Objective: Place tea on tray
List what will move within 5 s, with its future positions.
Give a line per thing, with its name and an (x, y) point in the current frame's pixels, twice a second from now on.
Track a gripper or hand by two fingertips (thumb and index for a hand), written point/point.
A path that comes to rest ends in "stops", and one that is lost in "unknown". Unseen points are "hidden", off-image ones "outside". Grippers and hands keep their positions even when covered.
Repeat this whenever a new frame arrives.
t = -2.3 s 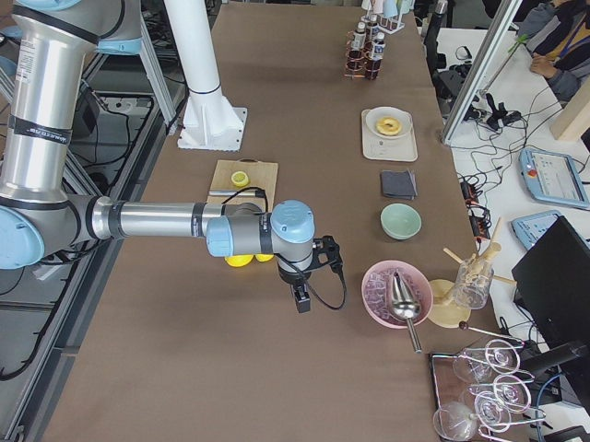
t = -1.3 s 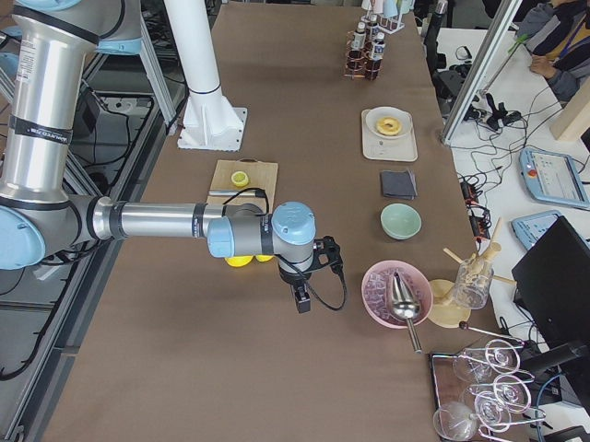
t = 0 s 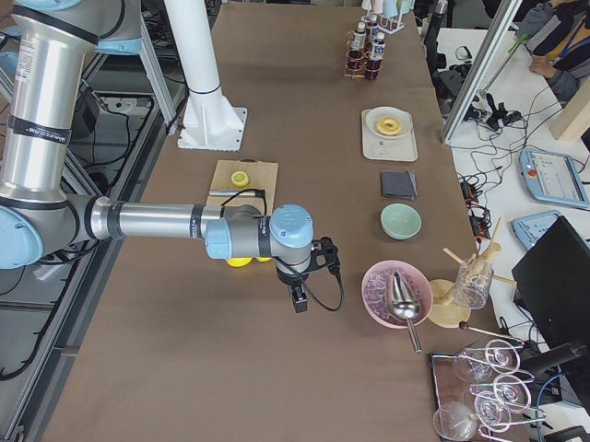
robot's left gripper: outside outside outside outside outside/(337, 4) (348, 10)/(347, 16) (352, 16)/(351, 23) (358, 21)/(357, 28) (362, 25)/(360, 31) stops

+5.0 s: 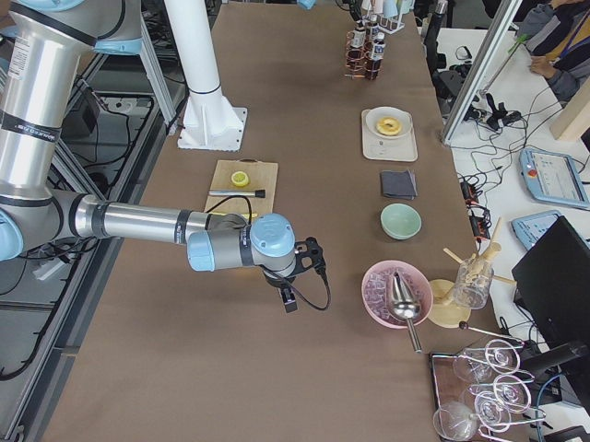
tea bottle with white cap: (356, 47) (357, 31) (351, 32) (341, 41) (332, 50) (323, 72) (313, 99) (311, 108) (311, 112) (312, 115) (313, 117)
robot's left gripper: (361, 26)/(361, 29) (362, 8)/(362, 11) outside outside (340, 19)/(340, 22) (324, 54)/(324, 59) (316, 80)/(316, 85) (314, 88)/(313, 92) (314, 92)/(314, 96) stops

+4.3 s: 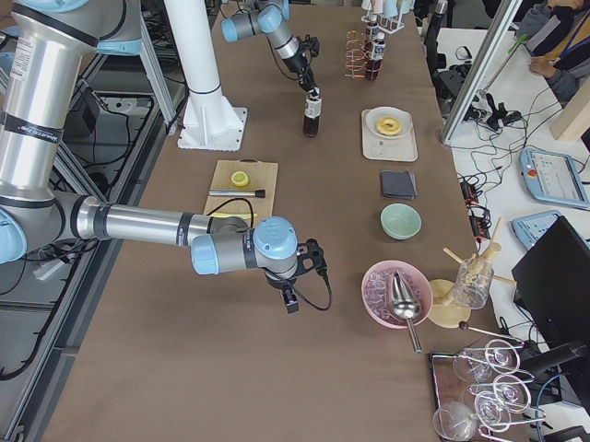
robot's left gripper: (316, 93)/(315, 97) (318, 93)/(317, 98) (318, 90)/(317, 100) (326, 75)/(323, 87) (339, 54)/(335, 66) (343, 45)/(338, 55) (340, 37)/(334, 46) (336, 30)/(330, 38) stops
robot's right gripper: (280, 275)/(291, 305) (280, 276)/(291, 305) (282, 274)/(293, 303) (304, 245)/(314, 273) (322, 175)/(329, 200) (314, 119)/(320, 140) (306, 86)/(313, 102) (307, 79)/(314, 93) (315, 85)/(322, 96) (316, 90)/(323, 100) (316, 92)/(322, 101)

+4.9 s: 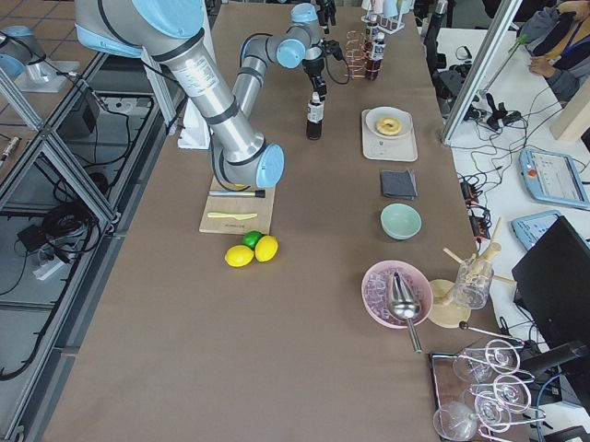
tea bottle with white cap: (314, 118) (315, 117) (316, 117) (318, 116) (337, 116) (365, 122) (384, 129) (390, 133) stops
robot's left gripper: (333, 28)/(327, 36) (333, 28)/(327, 36) (333, 28)/(327, 35) (333, 26)/(327, 34) (328, 11)/(322, 17) outside/(315, 1) stops
robot's right gripper: (316, 91)/(322, 101) (315, 93)/(321, 101) (314, 94)/(319, 101) (318, 93)/(321, 98) (334, 91)/(337, 96) (368, 96)/(371, 101) (392, 104)/(394, 109) (395, 108)/(398, 113) (394, 111)/(397, 116) (392, 110)/(396, 116) (392, 97)/(400, 113)

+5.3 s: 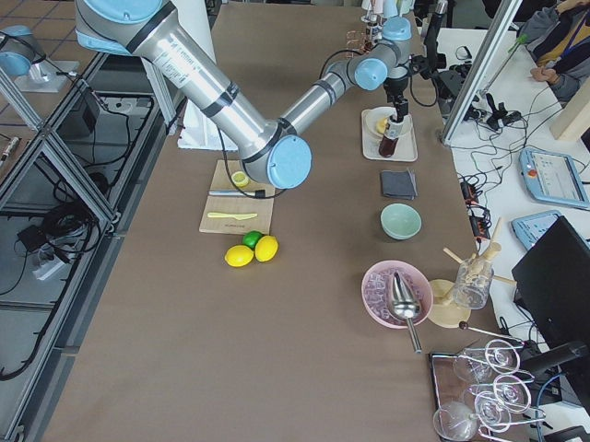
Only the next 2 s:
hand on the left: outside outside outside (521, 35)/(511, 43) (530, 22)/(520, 27)
robot's right gripper: (390, 105)/(399, 122) (371, 157)/(384, 176) (335, 213)/(348, 236) (309, 253)/(319, 282) (297, 270)/(305, 301)

